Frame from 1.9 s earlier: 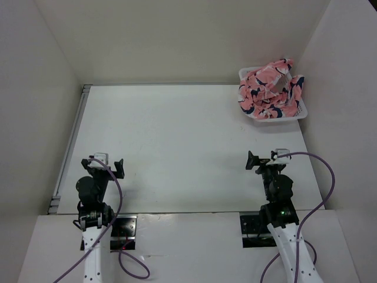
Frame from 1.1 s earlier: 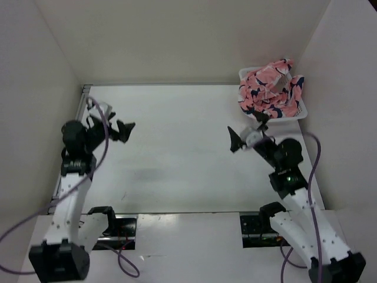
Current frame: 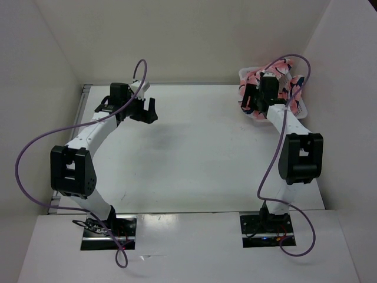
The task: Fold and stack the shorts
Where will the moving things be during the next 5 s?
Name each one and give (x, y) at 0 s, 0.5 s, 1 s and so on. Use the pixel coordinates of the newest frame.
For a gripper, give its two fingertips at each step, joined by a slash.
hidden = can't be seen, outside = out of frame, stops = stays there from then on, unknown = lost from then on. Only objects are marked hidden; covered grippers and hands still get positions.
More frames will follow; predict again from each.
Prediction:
pink shark-print shorts: (270, 92) (271, 92) (274, 91) (275, 91) (275, 86) (257, 55) (193, 108) (158, 137) (158, 137) (160, 134) (165, 129)
robot's left gripper: (142, 113)/(157, 117) (142, 113)/(157, 117) (142, 112)/(157, 117) (142, 113)/(157, 118) (142, 113)/(157, 118) (136, 104)/(153, 109) (106, 106)/(125, 108) (126, 135)/(143, 139) (130, 178)/(144, 189) (132, 184)/(132, 184) (131, 147)/(131, 147)
robot's right gripper: (244, 103)/(258, 106) (249, 112)/(256, 113) (252, 110)/(257, 110) (254, 108)/(254, 108) (266, 78)/(266, 78) outside (194, 56)/(213, 51) (202, 112)/(212, 109) (192, 124)/(202, 121) (189, 120)/(199, 118) (195, 122)/(195, 122)

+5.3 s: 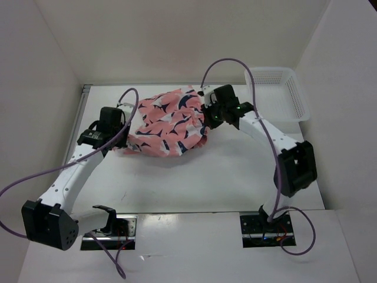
pink shark-print shorts: (167, 125) (180, 131) (184, 138) (183, 139) (183, 139) (180, 136) (175, 132) (161, 102) (154, 104) (168, 131) (181, 135)
robot's left gripper: (123, 139)/(123, 139) (104, 111)/(104, 111) (115, 140)/(115, 140) (116, 147)/(116, 147) (112, 148)/(112, 148) (110, 147)/(110, 147) (104, 145)/(104, 145) (58, 77)/(58, 77) (16, 41)/(16, 41) (98, 79)/(98, 79) (119, 83)/(137, 86)
robot's right gripper: (204, 124)/(204, 124) (221, 104)/(221, 104) (208, 111)/(221, 110) (212, 151)/(218, 147) (207, 149)/(215, 145) (200, 142)/(206, 139) (197, 132)/(197, 132) (214, 80)/(214, 80) (228, 77)/(228, 77) (221, 79)/(221, 79) (224, 82)/(236, 86)

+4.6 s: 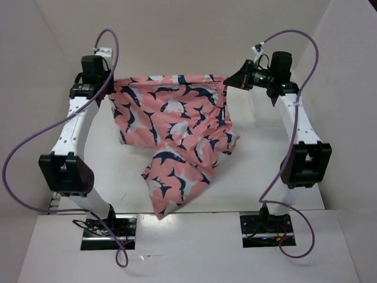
pink shark-print shorts: (174, 135) (183, 135) (187, 134) (187, 134) (181, 133) (175, 130) (174, 127) (176, 129) (176, 130) (178, 122) (177, 121)
robot's left gripper: (109, 85)/(109, 85) (122, 82)/(139, 85) (140, 152)/(153, 158) (141, 150)/(155, 157) (151, 160)/(151, 160) (128, 130)/(130, 130) (133, 133)/(145, 137) (130, 169)/(142, 177) (135, 178)/(140, 181) (150, 139)/(150, 139) (145, 127)/(157, 130)
robot's right gripper: (224, 82)/(224, 82) (227, 80)/(239, 84) (234, 122)/(239, 122) (231, 136)/(244, 135) (228, 141)/(232, 140) (221, 144)/(221, 144) (207, 123)/(217, 123) (218, 134)/(228, 132) (223, 140)/(233, 138) (225, 143)/(225, 143) (221, 140)/(221, 140)

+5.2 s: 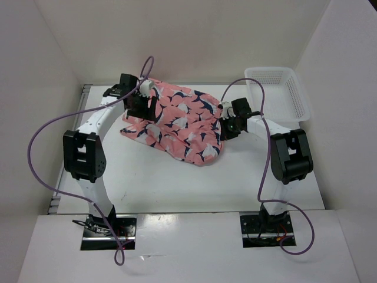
pink shark-print shorts: (176, 121) (176, 121) (176, 121) (176, 121) (176, 121) (178, 126) (181, 141) (182, 149) (183, 152) (175, 154) (166, 156)
robot's left gripper: (142, 117)/(155, 120) (140, 142)/(144, 142) (143, 138)/(149, 138) (145, 126)/(152, 126) (153, 128)/(154, 128) (137, 141)/(137, 141) (129, 182)/(129, 182) (122, 180)/(128, 179) (138, 153)/(144, 154) (132, 150)/(137, 151) (118, 149)/(128, 149)
robot's right gripper: (221, 139)/(221, 139) (221, 139)/(221, 139) (222, 143)/(222, 143) (222, 143)/(222, 143) (222, 144)/(222, 144) (227, 144)/(227, 144) (234, 168)/(234, 168) (236, 169)/(240, 158) (222, 136)/(224, 134) (208, 136)/(210, 135) (185, 131)/(189, 127)

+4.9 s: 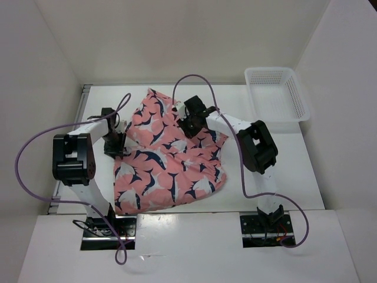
pink shark-print shorts: (166, 156) (166, 156) (166, 156) (166, 156) (168, 155) (174, 149) (182, 148) (184, 163) (185, 166) (185, 166) (182, 160)
robot's left gripper: (116, 158)/(123, 158) (134, 79)/(147, 81) (145, 88)/(160, 91) (151, 95)/(159, 96) (159, 95)/(159, 95) (150, 82)/(150, 82) (140, 115)/(140, 115) (138, 163)/(138, 163) (133, 175)/(143, 180) (140, 159)/(152, 162) (143, 158)/(155, 161)
robot's right gripper: (187, 136)/(190, 133) (200, 119)/(208, 113) (211, 124)/(222, 116) (214, 129)/(225, 121) (218, 136)/(224, 131) (223, 115)/(223, 115) (232, 113)/(232, 113) (233, 143)/(233, 143) (238, 157)/(241, 139) (204, 142)/(205, 138) (198, 156)/(199, 154)

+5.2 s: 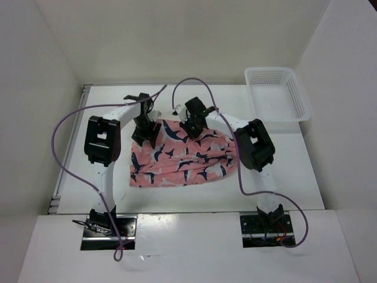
pink shark-print shorts: (180, 154) (175, 143) (175, 143) (175, 143) (175, 143) (174, 144) (174, 148) (175, 152) (176, 153) stops
robot's left gripper: (142, 146)/(154, 148) (137, 118)/(151, 120) (124, 148)/(131, 147) (124, 152)/(134, 152) (134, 152)/(134, 152) (126, 140)/(126, 140) (124, 153)/(124, 153) (127, 162)/(127, 162) (132, 167)/(133, 167) (121, 176)/(127, 175) (136, 138)/(141, 138)
robot's right gripper: (191, 138)/(191, 137) (182, 119)/(190, 111) (206, 143)/(210, 134) (213, 157)/(218, 145) (218, 159)/(222, 148) (222, 147)/(222, 147) (224, 146)/(224, 146) (226, 155)/(226, 155) (225, 156)/(226, 153) (222, 155)/(224, 140) (187, 150)/(187, 150)

